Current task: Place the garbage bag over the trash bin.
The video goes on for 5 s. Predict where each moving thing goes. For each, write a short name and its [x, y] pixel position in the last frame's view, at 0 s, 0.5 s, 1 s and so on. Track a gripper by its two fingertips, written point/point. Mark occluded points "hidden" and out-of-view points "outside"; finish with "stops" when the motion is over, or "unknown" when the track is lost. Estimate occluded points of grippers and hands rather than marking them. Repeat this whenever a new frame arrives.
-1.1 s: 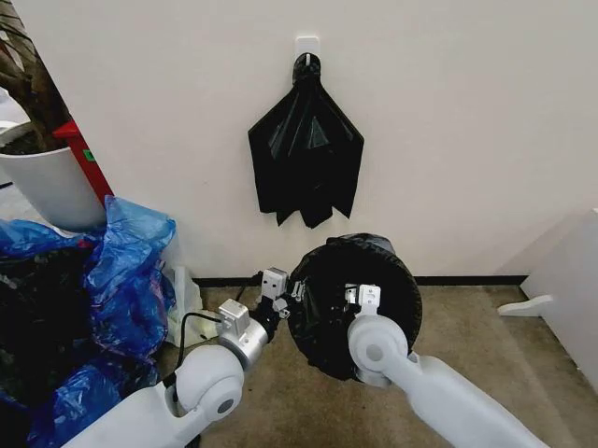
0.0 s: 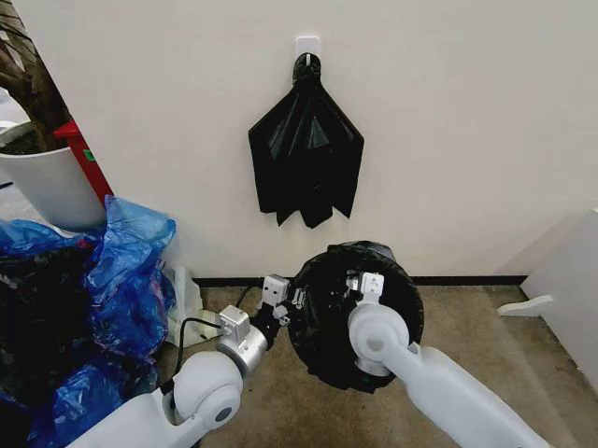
trash bin lined with black garbage bag: [356, 315] [362, 317] [352, 313] [335, 308] [316, 302] [314, 318] [316, 331] [320, 339] [324, 346] [328, 348] [330, 347]
robot's left gripper: [307, 274]/[308, 274] [314, 276]/[315, 276] [304, 276]/[305, 276] [286, 276]/[286, 276] [264, 287]/[265, 287] [269, 302]/[269, 302] [273, 311]/[274, 311] [280, 318]/[281, 318] [284, 329]/[284, 329] [281, 332]/[289, 331] [267, 327]/[293, 324]
robot's right gripper: [336, 291]/[336, 291] [345, 287]/[345, 287] [331, 290]/[331, 290] [329, 294]/[329, 294] [344, 241]/[343, 241] [414, 259]/[398, 260] [454, 287]/[413, 287] [457, 282]/[410, 281] stops

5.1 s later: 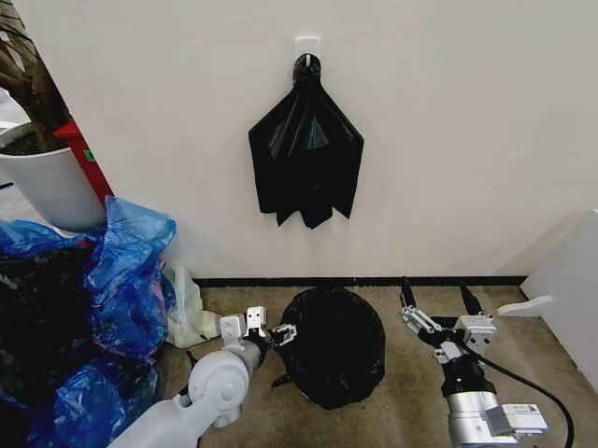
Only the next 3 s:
robot's left gripper: [265, 326]/[294, 322] [255, 300]/[287, 296] [237, 247]/[272, 259] [134, 279]/[177, 284] [138, 303]/[185, 305] [142, 303]/[188, 305] [143, 295]/[190, 296]
robot's right gripper: [456, 281]/[407, 279] [458, 278]/[408, 275] [461, 287]/[412, 284] [457, 308]/[408, 306] [464, 322]/[415, 319] [466, 320]/[417, 318] [457, 318]/[408, 316]

